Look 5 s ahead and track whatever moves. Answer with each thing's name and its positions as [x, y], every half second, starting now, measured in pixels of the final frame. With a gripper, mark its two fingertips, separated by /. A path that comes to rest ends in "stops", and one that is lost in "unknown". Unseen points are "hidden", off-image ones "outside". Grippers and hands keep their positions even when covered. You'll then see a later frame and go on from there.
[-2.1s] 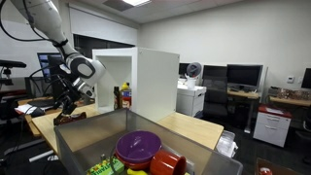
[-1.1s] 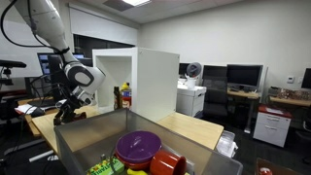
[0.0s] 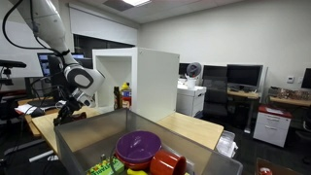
brown honey bear bottle: [72, 118] [71, 118] [69, 117] [67, 116] [66, 115] [65, 114] [67, 113] [69, 112] stops
gripper: [56, 129]/[55, 124] [54, 128]/[54, 124] [50, 122]/[50, 118] [47, 112]/[47, 108] [48, 111]/[48, 107] [54, 110]/[55, 106] [61, 109]/[62, 104] [64, 110]/[66, 102] [68, 113]/[68, 106] [67, 111]/[68, 105] [69, 103]/[69, 97]

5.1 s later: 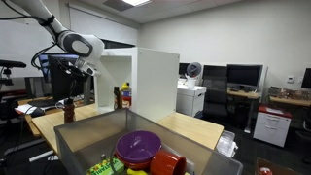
gripper: [69, 103]/[69, 97] [73, 108]/[71, 103] [72, 107]/[69, 102] [64, 106]/[61, 101] [62, 106]/[60, 101] [64, 107]/[60, 102] [62, 108]/[59, 104] [63, 109]/[60, 104] [69, 108]/[65, 104] [70, 108]/[67, 106] [71, 108]/[68, 106]

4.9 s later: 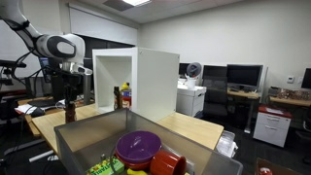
brown honey bear bottle: [70, 112] [74, 110] [80, 107] [87, 105] [94, 103] [98, 100] [100, 99] [105, 99] [107, 100] stops
gripper: [71, 108]/[68, 106] [73, 106]/[70, 104] [80, 101]/[77, 100] [88, 97]/[85, 96] [94, 97]/[91, 96] [98, 94]/[94, 94] [100, 93]/[96, 93] [105, 94]/[101, 93] [106, 94]/[103, 94] stops

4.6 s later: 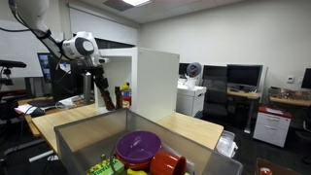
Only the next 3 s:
gripper: [107, 94]/[103, 93] [106, 94]/[103, 93] [108, 95]/[103, 93] [108, 96]/[103, 93] [102, 95]/[97, 93] [84, 96]/[79, 94] [69, 93]/[64, 91]

